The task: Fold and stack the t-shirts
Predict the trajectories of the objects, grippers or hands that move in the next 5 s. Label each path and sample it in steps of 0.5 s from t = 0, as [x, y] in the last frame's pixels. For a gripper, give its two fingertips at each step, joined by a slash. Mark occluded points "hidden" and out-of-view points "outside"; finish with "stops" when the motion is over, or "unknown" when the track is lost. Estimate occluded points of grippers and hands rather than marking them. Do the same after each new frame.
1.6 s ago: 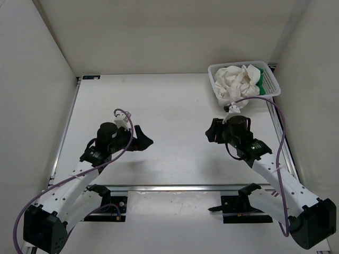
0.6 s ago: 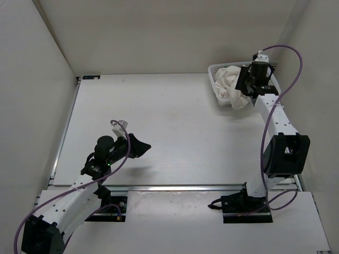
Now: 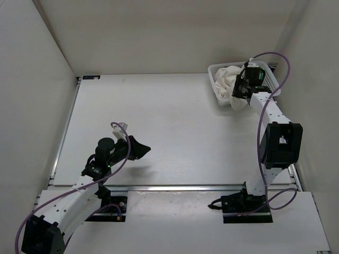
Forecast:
white t-shirt: [237, 85] [212, 108] [188, 131] [166, 151] [167, 148] [167, 147] [167, 147] [167, 147] [161, 128] [151, 99] [147, 89]
robot's left gripper: [146, 147]/[150, 148] [146, 147]/[150, 147] [139, 135]/[144, 135] [130, 135]/[136, 134] [120, 149]/[128, 145] [105, 152]/[110, 147] [109, 155]/[114, 151] [113, 152]/[113, 152] [116, 146]/[116, 146] [106, 77]/[106, 77] [78, 89]/[78, 89]
robot's right gripper: [235, 93]/[239, 94] [244, 59]/[246, 60] [208, 22]/[211, 21] [214, 94]/[215, 95] [203, 110]/[206, 110] [198, 150]/[201, 150] [196, 163]/[201, 163] [191, 167]/[197, 167] [193, 164]/[195, 164] [202, 71]/[203, 71] [207, 76]/[208, 75]

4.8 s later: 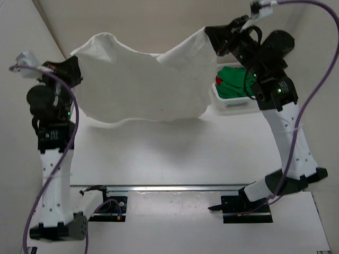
white t-shirt: [146, 82] [148, 98] [151, 114] [153, 125] stops
robot's left gripper: [74, 56]/[74, 56] [89, 134]/[103, 124] [101, 144]/[102, 143] [118, 139]/[118, 139] [105, 156]/[108, 151] [106, 160]/[108, 155] [107, 155]/[107, 154] [99, 133]/[99, 133] [97, 134]/[97, 134] [110, 133]/[110, 133] [112, 136]/[112, 136]
robot's right gripper: [206, 28]/[208, 27] [197, 153]/[198, 153] [207, 158]/[208, 158] [202, 164]/[203, 164] [199, 161]/[200, 161] [197, 162]/[198, 162] [197, 162]/[198, 161] [199, 161]/[200, 161] [198, 166]/[204, 165] [207, 153]/[213, 154] [202, 141]/[203, 142]

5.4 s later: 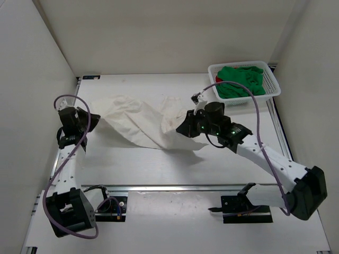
white t-shirt: [150, 123] [156, 129] [157, 130] [157, 131] [157, 131] [157, 131] [164, 115] [170, 109] [162, 99] [151, 73] [156, 96]
robot's left gripper: [99, 116]/[99, 116] [101, 107]/[101, 107] [110, 117]/[110, 117] [121, 126]/[121, 126] [124, 129]/[124, 129] [124, 128]/[124, 128] [112, 79]/[112, 79] [94, 67]/[94, 67] [108, 62]/[108, 62] [73, 45]/[73, 45] [96, 126]/[96, 126]
robot's right gripper: [177, 129]/[178, 129] [201, 133]/[202, 133] [197, 134]/[201, 134] [208, 165]/[214, 165] [204, 163]/[210, 164] [205, 162]/[206, 162] [223, 88]/[225, 88] [230, 40]/[232, 40] [204, 46]/[205, 46] [231, 15]/[232, 15] [212, 146]/[213, 146]

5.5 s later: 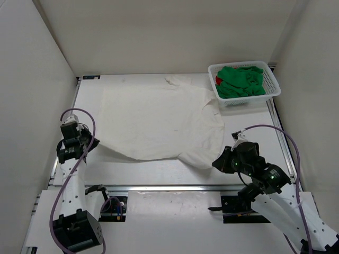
white t-shirt: [162, 120] [161, 117] [160, 113] [159, 110] [159, 110] [159, 110] [159, 110] [160, 113] [161, 117] [164, 121] [164, 121]
robot's left gripper: [96, 140]/[96, 140] [98, 137]/[98, 137] [94, 129]/[94, 129] [94, 124]/[94, 124] [95, 122]/[96, 119] [100, 146]/[103, 141] [102, 145]/[103, 142] [103, 141]/[103, 141] [92, 154]/[92, 154] [99, 152]/[101, 146] [101, 139]/[102, 136]
robot's right gripper: [213, 164]/[214, 164] [210, 133]/[211, 133] [203, 107]/[205, 107] [200, 97]/[202, 97] [201, 95]/[204, 96] [214, 114]/[216, 115] [221, 129]/[225, 132] [221, 130]/[222, 130] [225, 150]/[226, 151] [221, 149]/[227, 153] [205, 155]/[211, 156]

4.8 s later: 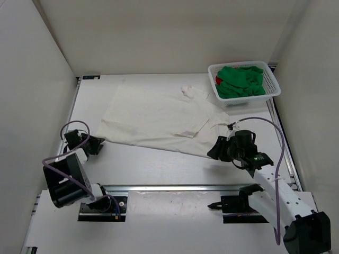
white t-shirt: [164, 121] [162, 121] [157, 124] [155, 128] [155, 128] [155, 128] [155, 128] [155, 128] [156, 133] [156, 137] [156, 137]
robot's left gripper: [101, 144]/[103, 139] [101, 136]/[101, 136] [93, 151]/[93, 151] [104, 141]/[107, 138] [141, 145]/[143, 144] [131, 146]/[133, 144] [133, 146]/[136, 145] [151, 147]/[153, 147] [150, 158]/[151, 157] [131, 116]/[134, 114] [119, 113]/[121, 111]
robot's right gripper: [208, 153]/[214, 154] [202, 157]/[208, 157] [202, 157]/[208, 158] [193, 141]/[198, 142] [187, 136]/[192, 137] [182, 137]/[186, 137] [174, 117]/[177, 118] [184, 146]/[185, 146] [187, 159]/[189, 159] [184, 109]/[185, 109] [192, 99]/[195, 99]

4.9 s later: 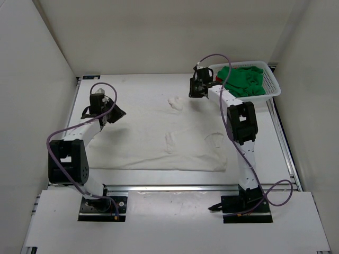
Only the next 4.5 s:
white t-shirt: [156, 137] [156, 137] [156, 137] [156, 137] [157, 136] [157, 136] [157, 136] [155, 138] [152, 144] [152, 147]
robot's left gripper: [122, 115]/[125, 113] [113, 114]/[115, 112] [109, 110]/[112, 108] [101, 109]/[104, 107] [99, 106]/[103, 103] [101, 106]/[104, 103] [103, 105]/[103, 105] [102, 104]/[102, 104] [96, 112]/[96, 112] [94, 119]/[94, 119]
robot's right gripper: [189, 96]/[192, 96] [196, 104]/[200, 104] [194, 103]/[198, 104] [193, 102]/[195, 102] [191, 91]/[193, 91] [189, 92]/[190, 92] [190, 88]/[191, 88] [199, 101]/[200, 101] [204, 129]/[205, 129] [211, 149]/[212, 149]

